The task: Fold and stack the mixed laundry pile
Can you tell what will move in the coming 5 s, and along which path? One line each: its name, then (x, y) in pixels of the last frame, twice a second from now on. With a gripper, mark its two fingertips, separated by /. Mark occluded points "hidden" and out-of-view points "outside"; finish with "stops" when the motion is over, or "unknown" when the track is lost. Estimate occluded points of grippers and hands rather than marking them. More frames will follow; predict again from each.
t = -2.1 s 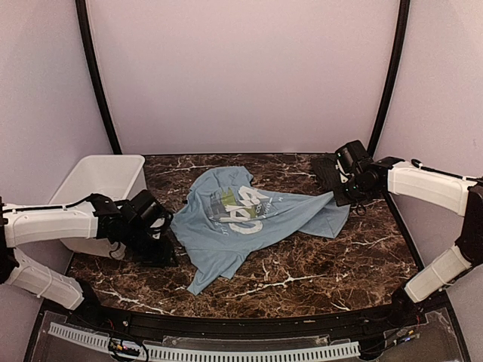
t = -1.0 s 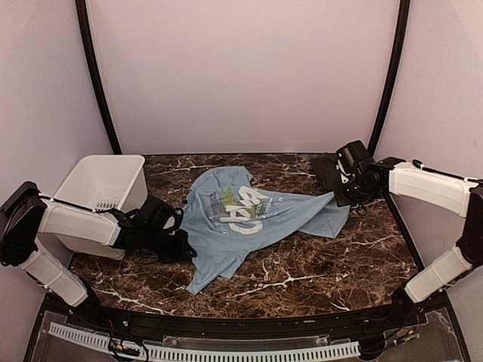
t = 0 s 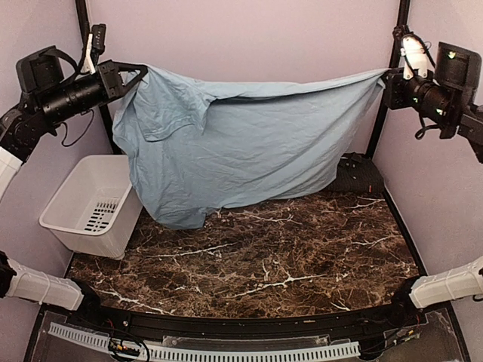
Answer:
light blue t-shirt: (230, 140) (245, 173) (255, 220) (252, 242) (248, 242) stops
left gripper: (147, 71)/(146, 68) (124, 76)/(124, 72) (157, 118)/(157, 115) (189, 153)/(188, 151) (194, 172)/(193, 170) (191, 161)/(192, 157) (191, 170)/(191, 165) (194, 204)/(192, 198) (194, 217)/(193, 211) (190, 233)/(189, 226) (184, 261)/(182, 254)
right gripper: (382, 77)/(383, 73) (424, 92)/(427, 88) (393, 137)/(395, 134) (345, 164)/(346, 161) (317, 172)/(319, 170) (318, 164)/(318, 158) (315, 181)/(310, 173) (309, 218)/(300, 212) (309, 226)/(300, 222) (313, 243)/(304, 239) (323, 277)/(314, 270)

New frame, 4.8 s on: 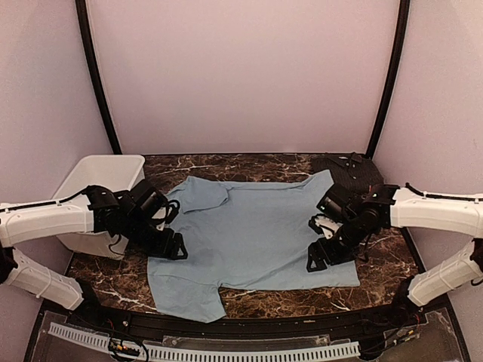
left gripper: (186, 258)/(184, 250) (180, 268)/(178, 260) (184, 264)/(182, 257) (180, 234)/(178, 228) (181, 213)/(180, 209) (187, 200)/(189, 196) (193, 187)/(197, 183) (193, 185)/(198, 182) (191, 188)/(197, 185) stops
right gripper: (316, 271)/(307, 268) (338, 288)/(329, 274) (338, 285)/(327, 271) (334, 239)/(325, 234) (331, 210)/(324, 209) (329, 194)/(323, 193) (327, 179)/(322, 176) (326, 173)/(322, 171) stops

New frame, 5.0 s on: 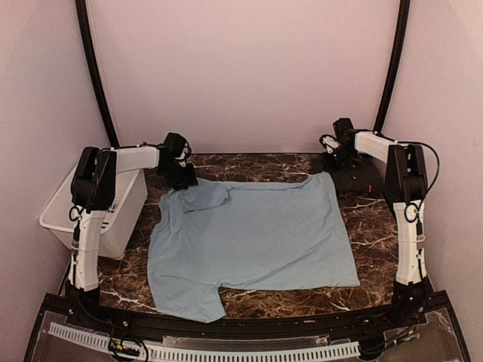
left gripper: (189, 188)/(198, 184) (184, 193)/(193, 190) (180, 200)/(190, 196) (181, 206)/(193, 202) (179, 197)/(189, 193) (178, 207)/(187, 204) (183, 207)/(190, 205) (190, 189)/(193, 188) (188, 164)/(190, 161) (184, 162)/(186, 159) (180, 159)/(183, 157)

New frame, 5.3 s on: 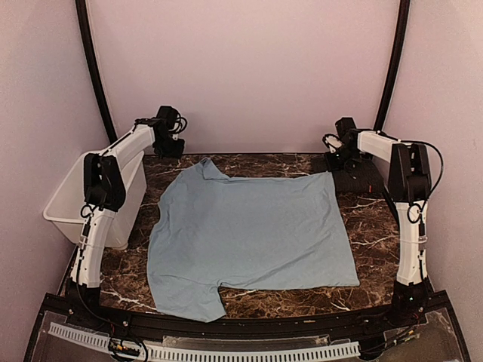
light blue t-shirt: (248, 239) (248, 239) (248, 239) (248, 239) (248, 237) (248, 240) (248, 245) stops
left gripper: (178, 158)/(181, 156) (186, 168)/(190, 164) (186, 177)/(190, 175) (187, 177)/(190, 175) (182, 174)/(184, 172) (174, 182)/(177, 180) (173, 201)/(175, 199) (169, 205)/(172, 204) (167, 207)/(169, 206) (167, 211)/(170, 209) (168, 212)/(174, 210)
right gripper: (331, 172)/(328, 170) (331, 169)/(328, 167) (331, 169)/(328, 167) (331, 169)/(328, 167) (335, 168)/(332, 167) (339, 178)/(336, 176) (340, 194)/(337, 193) (341, 198)/(338, 196) (342, 200)/(338, 199) (342, 201)/(338, 200) (334, 199)/(328, 196)

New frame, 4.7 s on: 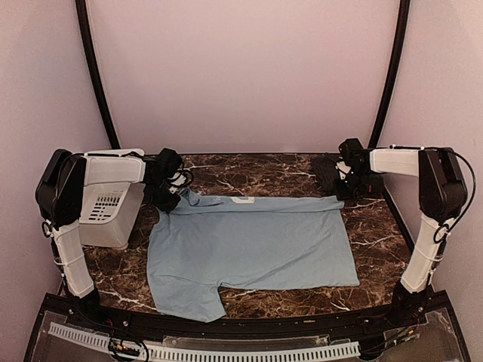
left gripper: (167, 213)/(171, 210) (172, 209)/(177, 207) (179, 202)/(184, 200) (184, 195)/(188, 194) (182, 188)/(184, 187) (178, 198)/(180, 196) (178, 213)/(180, 212) (179, 216)/(181, 214) (180, 216)/(182, 214) (178, 219)/(180, 218) (173, 225)/(175, 224)
right gripper: (342, 201)/(337, 199) (317, 197)/(310, 193) (281, 192)/(272, 186) (257, 189)/(247, 181) (260, 190)/(250, 183) (241, 204)/(231, 198) (214, 223)/(206, 217) (211, 227)/(203, 223) (213, 231)/(207, 227) (215, 226)/(210, 223) (214, 222)/(210, 219)

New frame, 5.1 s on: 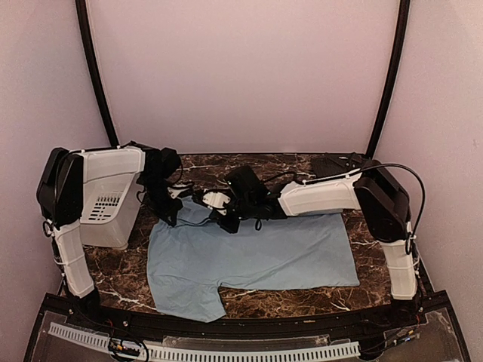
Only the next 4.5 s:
left gripper: (172, 226)/(174, 225) (174, 233)/(176, 231) (175, 239)/(178, 238) (175, 244)/(178, 243) (189, 217)/(196, 216) (221, 195)/(230, 193) (237, 204)/(246, 202) (246, 212)/(253, 210) (250, 221)/(256, 220) (238, 235)/(243, 233)
right gripper: (214, 221)/(210, 218) (214, 227)/(210, 224) (214, 232)/(210, 229) (217, 245)/(211, 241) (247, 219)/(239, 213) (297, 188)/(289, 182) (318, 197)/(310, 193) (327, 206)/(321, 204) (331, 215)/(327, 212) (332, 211)/(326, 208)

